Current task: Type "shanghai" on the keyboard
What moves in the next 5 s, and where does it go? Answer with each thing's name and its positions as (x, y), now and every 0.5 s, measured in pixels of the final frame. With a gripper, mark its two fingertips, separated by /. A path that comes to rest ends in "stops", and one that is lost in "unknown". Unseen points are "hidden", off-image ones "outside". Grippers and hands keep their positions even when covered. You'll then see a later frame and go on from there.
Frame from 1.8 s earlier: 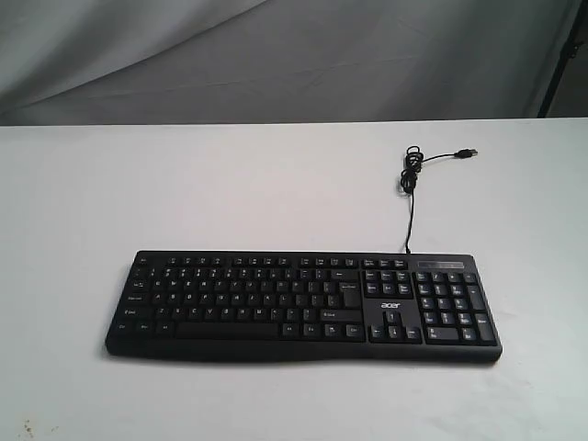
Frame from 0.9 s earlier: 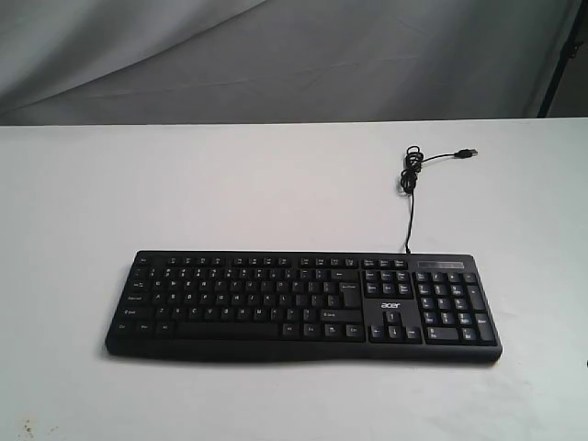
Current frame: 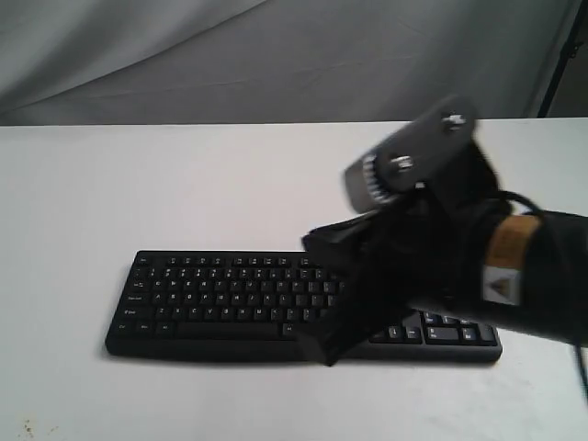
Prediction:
robot's right gripper: (315, 244)/(315, 244) (210, 267)/(210, 267) (166, 273)/(166, 273) (166, 292)/(166, 292) (167, 293)/(167, 293) (168, 295)/(168, 295) (168, 295)/(168, 295) (169, 296)/(169, 296) (195, 267)/(195, 267) (222, 282)/(222, 282) (234, 290)/(234, 290)

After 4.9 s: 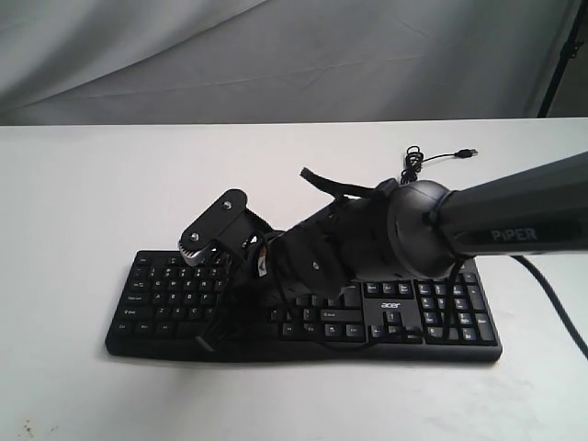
robot's right gripper: (232, 291)/(232, 291) (235, 294)/(235, 294) (234, 291)/(234, 291) (155, 275)/(155, 275) (146, 284)/(146, 284) (148, 287)/(148, 287) (150, 291)/(150, 291) (159, 277)/(159, 277) (259, 296)/(259, 296) (239, 298)/(239, 298) (238, 301)/(238, 301)

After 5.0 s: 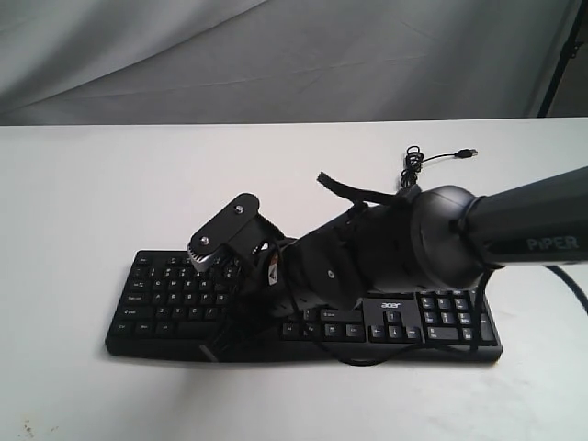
robot's right gripper: (238, 301)/(238, 301) (239, 309)/(239, 309) (218, 278)/(218, 278) (215, 292)/(215, 292) (215, 294)/(215, 294) (212, 284)/(212, 284) (235, 288)/(235, 288) (236, 292)/(236, 292) (237, 293)/(237, 293) (178, 264)/(178, 264) (145, 283)/(145, 283)

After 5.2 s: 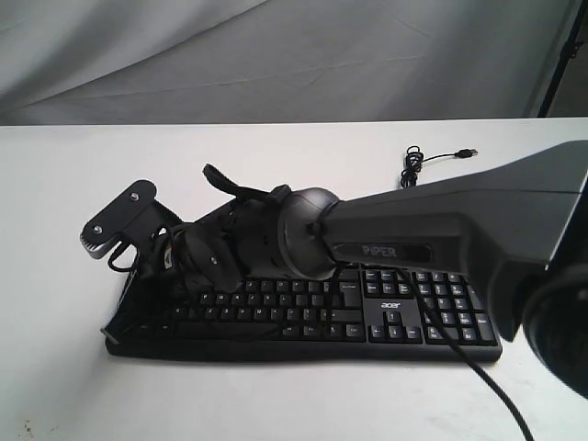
robot's right gripper: (145, 284)/(145, 284) (151, 296)/(151, 296) (178, 262)/(178, 262) (252, 268)/(252, 268) (262, 264)/(262, 264) (264, 271)/(264, 271) (265, 276)/(265, 276) (281, 250)/(281, 250) (376, 319)/(376, 319) (445, 336)/(445, 336) outside

